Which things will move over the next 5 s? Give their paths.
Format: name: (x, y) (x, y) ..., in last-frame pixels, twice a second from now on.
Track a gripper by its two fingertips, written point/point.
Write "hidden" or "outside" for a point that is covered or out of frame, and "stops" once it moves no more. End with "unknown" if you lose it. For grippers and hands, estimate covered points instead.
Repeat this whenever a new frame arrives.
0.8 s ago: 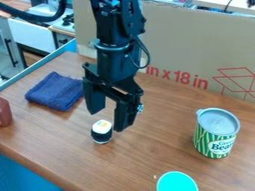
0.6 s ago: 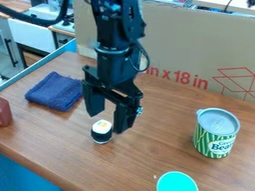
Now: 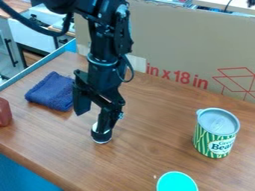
toy sushi roll: (102, 132) (101, 132) (101, 131) (100, 131) (100, 131) (109, 129) (139, 141) (179, 168) (183, 171) stops
black robot gripper: (83, 113)/(102, 132) (89, 117)/(106, 136) (89, 120)/(106, 137) (90, 123)/(106, 138) (91, 127)/(106, 138) (101, 127)/(114, 136) (131, 138)/(145, 149) (169, 165)/(185, 178) (171, 167)/(192, 182) (163, 148)/(187, 165) (130, 114)/(153, 131)

